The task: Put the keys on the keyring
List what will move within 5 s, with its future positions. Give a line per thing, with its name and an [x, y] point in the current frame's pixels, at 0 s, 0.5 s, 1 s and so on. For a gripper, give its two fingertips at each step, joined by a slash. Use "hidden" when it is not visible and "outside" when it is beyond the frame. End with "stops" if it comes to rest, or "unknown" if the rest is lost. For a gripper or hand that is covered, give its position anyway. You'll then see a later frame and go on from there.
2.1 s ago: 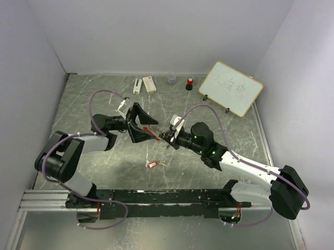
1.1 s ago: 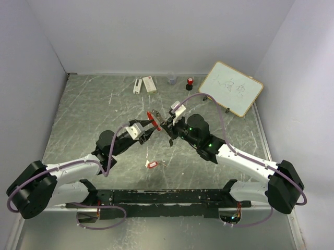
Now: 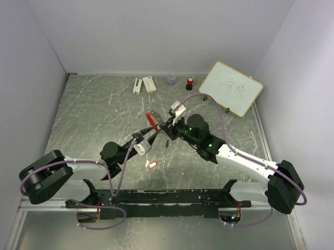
red-handled metal keyring holder: [155, 120] [154, 121] [154, 122] [154, 122] [157, 132] [154, 130] [157, 130] [161, 131] [162, 131] [158, 130] [161, 134]
black-headed key: [167, 144] [167, 140] [166, 141] [165, 143] [171, 147] [164, 145] [169, 151] [174, 149] [172, 151] [167, 151] [168, 156]
robot's left gripper: [159, 124]/[161, 128] [159, 124]/[162, 127] [160, 124]/[162, 126] [160, 124]/[160, 124] [160, 130]/[160, 130] [159, 128]/[159, 128] [159, 128]/[159, 128] [162, 128]/[162, 128] [162, 128]/[162, 128] [159, 129]/[159, 129] [162, 131]/[162, 131]
robot's right gripper: [160, 125]/[161, 124] [159, 126]/[160, 125] [159, 126]/[160, 125] [159, 126]/[160, 126] [160, 131]/[167, 124] [173, 123]/[183, 117] [174, 124]/[185, 119] [174, 124]/[183, 118] [168, 128]/[175, 121] [172, 125]/[174, 122] [172, 127]/[175, 124]

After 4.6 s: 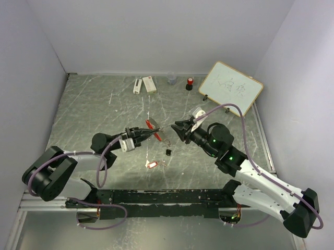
red-handled metal keyring holder: [157, 131] [163, 135] [165, 135] [165, 134] [163, 133] [155, 131] [145, 130] [142, 129] [139, 128] [137, 128] [137, 127]
black-headed key: [169, 152] [168, 158] [166, 157] [157, 153] [149, 153] [147, 154] [140, 155] [142, 152] [144, 150] stops
robot's left gripper: [159, 130]/[159, 130] [163, 133]/[163, 133] [163, 134]/[163, 134] [162, 132]/[162, 132] [159, 130]/[159, 130] [152, 129]/[152, 129] [140, 127]/[140, 127] [136, 126]/[136, 126] stops
robot's right gripper: [172, 125]/[175, 122] [173, 127]/[176, 124] [168, 130]/[171, 127] [166, 133]/[168, 130] [174, 129]/[176, 127] [162, 146]/[166, 140] [156, 161]/[161, 155] [154, 161]/[158, 155] [155, 162]/[158, 158] [156, 163]/[158, 159] [156, 163]/[156, 162]

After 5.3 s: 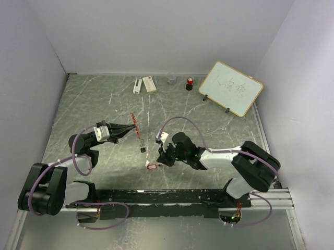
robot's right gripper: [156, 161]/[157, 160] [153, 165]/[157, 158] [147, 165]/[152, 160] [153, 161]/[160, 157] [157, 165]/[165, 158] [156, 165]/[161, 158] [158, 165]/[161, 161] [161, 161]/[161, 160] [157, 161]/[161, 157] [156, 164]/[160, 162] [156, 164]/[160, 163]

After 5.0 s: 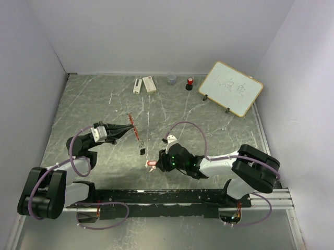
red-handled metal keyring holder: [135, 129] [134, 128] [135, 128] [141, 132] [148, 136] [151, 139] [152, 140] stops
black-headed key: [142, 152] [142, 151] [141, 149] [146, 154] [151, 159] [150, 165] [151, 165] [152, 165] [152, 164] [153, 162] [152, 161]
key with red tag: [152, 165] [153, 164] [160, 151] [161, 144] [161, 138] [159, 138] [157, 140] stops
robot's left gripper: [133, 126]/[133, 126] [133, 126]/[133, 126] [133, 126]/[133, 126] [139, 130]/[139, 130] [146, 135]/[146, 135] [148, 138]/[148, 138] stops
robot's right gripper: [156, 164]/[160, 163] [157, 163]/[158, 163] [161, 150]/[162, 149] [164, 139]/[165, 139] [164, 132]/[164, 131] [162, 134]/[162, 134] [159, 137]/[159, 137] [155, 138]/[155, 137] [154, 139]/[155, 138] [155, 138]/[155, 137] [157, 137]/[157, 136]

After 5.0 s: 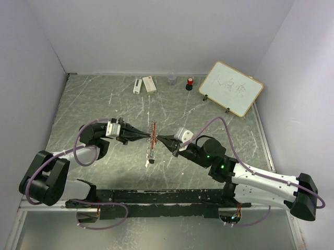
red-handled metal keyring holder: [153, 137] [155, 136] [158, 138] [161, 138] [163, 138] [163, 139] [163, 139] [163, 140] [163, 140] [164, 145] [165, 150]
black-headed key: [151, 161] [163, 161] [155, 163] [152, 161] [148, 158] [152, 160] [156, 161] [157, 163] [151, 164] [156, 166] [161, 169]
key with red tag: [156, 140] [159, 141] [162, 141] [161, 141] [161, 142] [161, 142] [161, 142] [162, 142] [164, 141] hidden hidden
robot's left gripper: [150, 136]/[150, 136] [154, 135]/[154, 135] [157, 136]/[157, 136] [157, 136]/[157, 136] [157, 136]/[157, 136] [158, 136]/[158, 136] [159, 138]/[159, 138] [161, 138]/[161, 138] [161, 139]/[161, 139] [162, 139]/[162, 139] [163, 142]/[163, 142]
robot's right gripper: [157, 137]/[157, 136] [160, 137]/[161, 136] [164, 137]/[164, 136] [162, 139]/[162, 138] [162, 139]/[162, 139] [161, 140]/[162, 140] [161, 140]/[162, 139] [162, 139]/[163, 138] [164, 137]/[164, 136] [164, 135]/[164, 134] [161, 134]/[162, 133]

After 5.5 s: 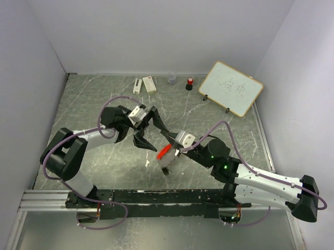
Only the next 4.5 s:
red-handled metal keyring holder: [166, 155] [174, 152] [175, 152] [175, 152] [175, 152] [175, 152] [175, 152] [172, 151] [169, 148] [165, 146]
key with red tag: hidden hidden [192, 153] [193, 152] [193, 153] hidden hidden hidden hidden [180, 143]
robot's left gripper: [169, 134]/[157, 151] [158, 127]/[151, 144] [155, 124]/[155, 137] [157, 130]/[159, 141] [158, 133]/[160, 143] [159, 132]/[161, 143] [147, 119]/[152, 132] [140, 117]/[149, 129] [139, 117]/[148, 128] [140, 119]/[150, 129]
robot's right gripper: [160, 131]/[161, 131] [168, 126]/[168, 125] [179, 134]/[193, 131] [189, 142]/[203, 144] [188, 146]/[201, 149] [179, 146]/[190, 146] [167, 148]/[179, 146] [160, 148]/[172, 146] [150, 138]/[162, 137] [162, 126]/[175, 124]

